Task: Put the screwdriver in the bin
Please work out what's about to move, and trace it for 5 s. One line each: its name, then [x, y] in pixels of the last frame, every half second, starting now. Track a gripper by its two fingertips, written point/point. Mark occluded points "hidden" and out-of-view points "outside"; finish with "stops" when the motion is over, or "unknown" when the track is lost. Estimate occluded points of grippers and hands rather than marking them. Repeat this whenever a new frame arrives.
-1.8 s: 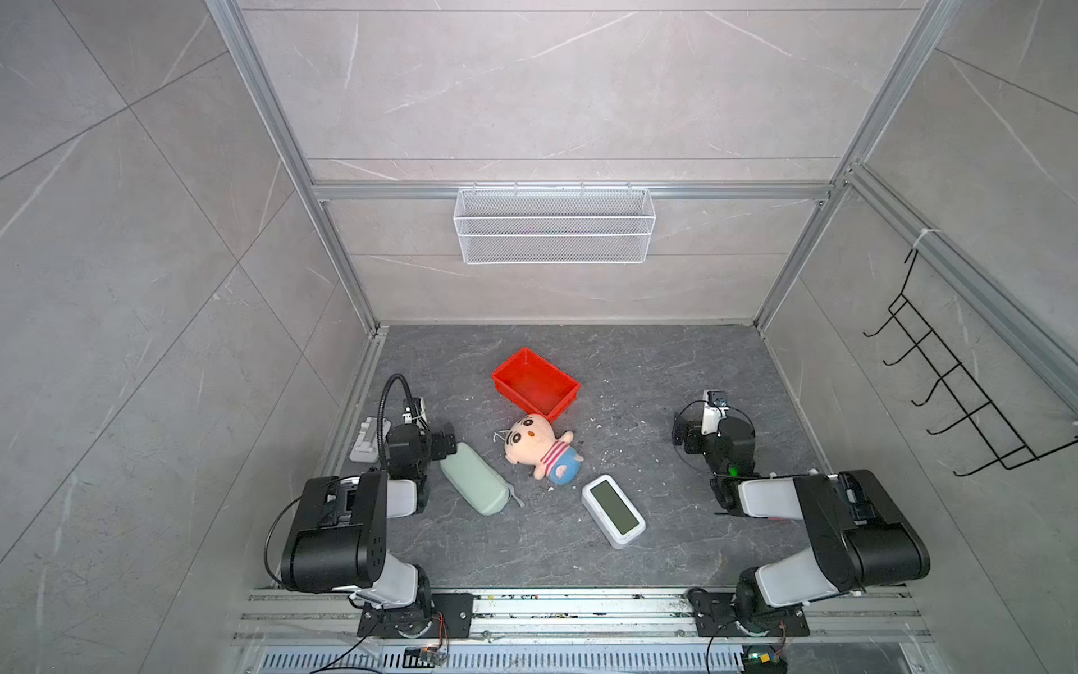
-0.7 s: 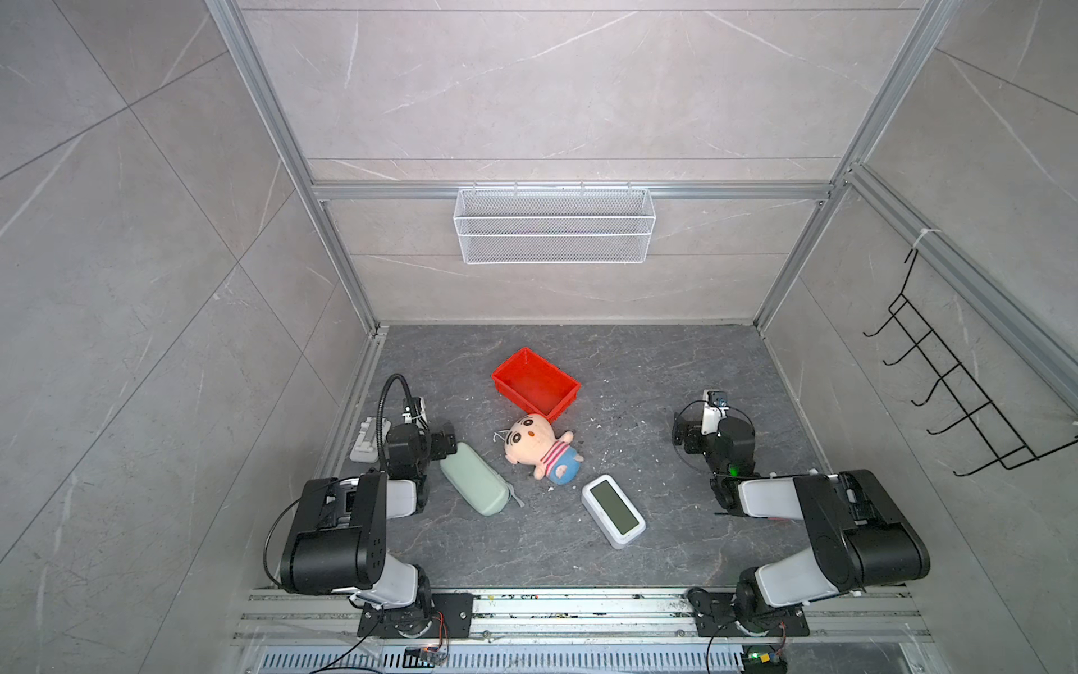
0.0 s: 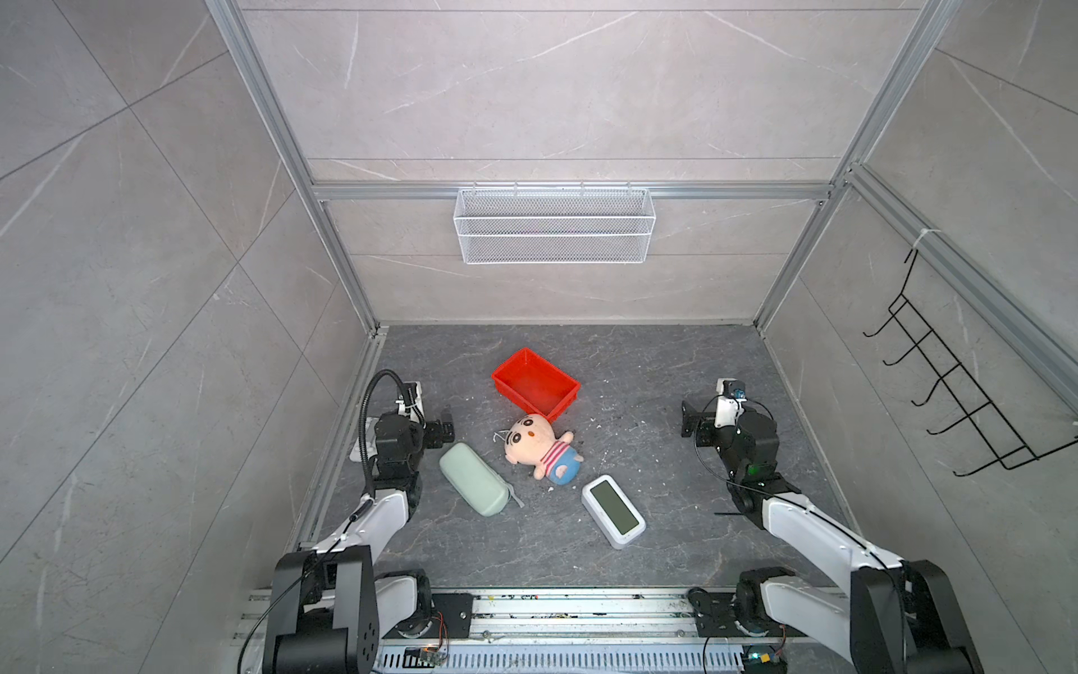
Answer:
red-handled screwdriver: [751, 514] [751, 514] [751, 514] [751, 514] [751, 514] [751, 514] [754, 516] [757, 518] [754, 507] [724, 459] [668, 414]
left gripper: [411, 411]/[448, 411] [474, 414]/[497, 429] [540, 434]/[543, 459] [591, 460]/[573, 489] [614, 474]/[582, 498] [621, 478]/[584, 499] [623, 479]/[584, 499] [622, 478]/[583, 499] [625, 471]/[587, 494] [623, 452]/[593, 476] [618, 420]/[602, 440]
right gripper: [684, 403]/[721, 403] [693, 417]/[730, 417] [710, 441]/[745, 444] [732, 462]/[762, 474] [754, 476]/[781, 508] [761, 491]/[785, 528] [767, 503]/[779, 524] [772, 507]/[778, 519] [767, 493]/[773, 504] [731, 439]/[738, 447] [666, 391]/[675, 395]

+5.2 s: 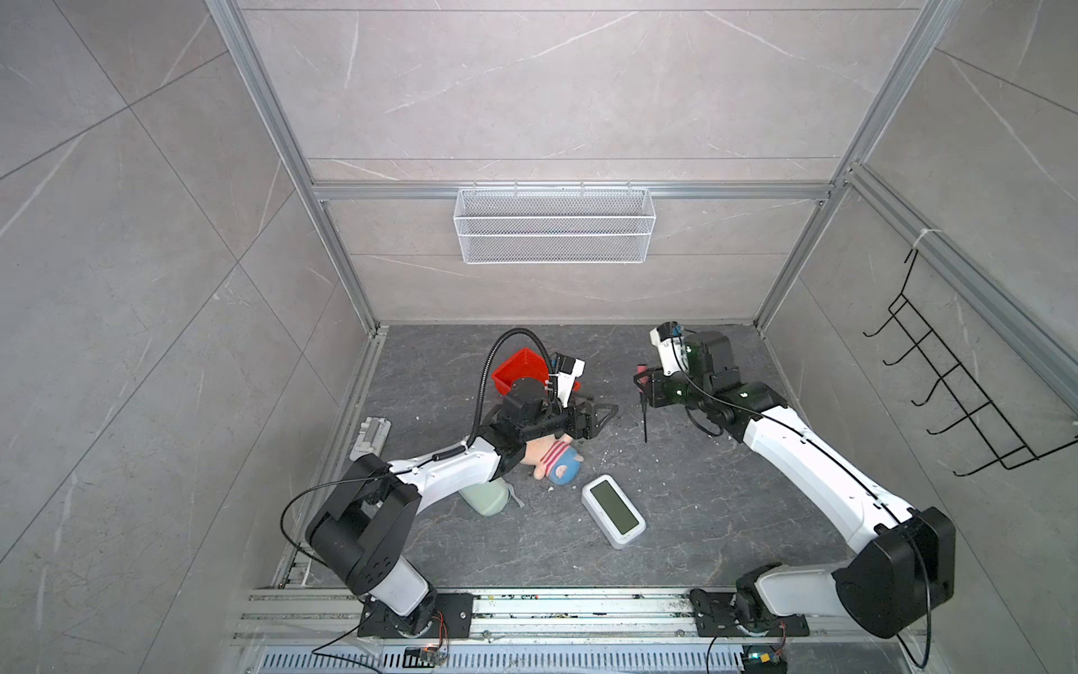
red-handled screwdriver: [643, 401] [614, 401] [608, 401] [589, 397] [553, 387] [536, 374] [529, 372] [532, 382] [535, 389] stops
left gripper: [617, 406]/[606, 423] [612, 398]/[608, 416] [609, 399]/[611, 408] [589, 392]/[592, 398] [552, 382]/[556, 389] [540, 371]/[534, 377] [533, 372]/[526, 377] [535, 380]/[528, 385] [541, 384]/[528, 393] [547, 374]/[523, 392] [538, 362]/[528, 381]
right gripper: [637, 379]/[647, 381] [604, 381]/[615, 377] [598, 382]/[609, 376] [593, 384]/[612, 374] [586, 401]/[611, 396] [573, 419]/[601, 414] [573, 416]/[601, 413] [574, 416]/[601, 413] [574, 414]/[601, 412] [574, 410]/[602, 408] [582, 403]/[612, 400]

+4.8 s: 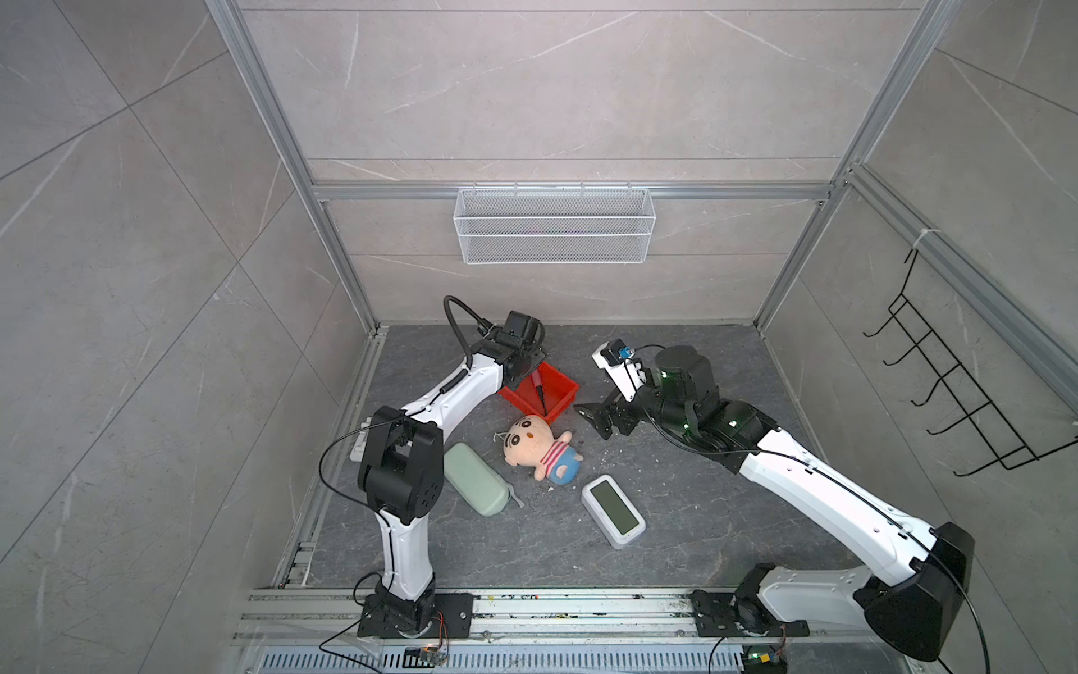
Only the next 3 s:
left gripper: [547, 361]/[520, 381] [524, 364]/[538, 382] [470, 398]/[498, 405] [424, 422]/[457, 422] [414, 424]/[447, 424] stops
right gripper: [574, 406]/[603, 403] [594, 397]/[625, 397] [643, 403]/[677, 403] [675, 413]/[709, 413] stops

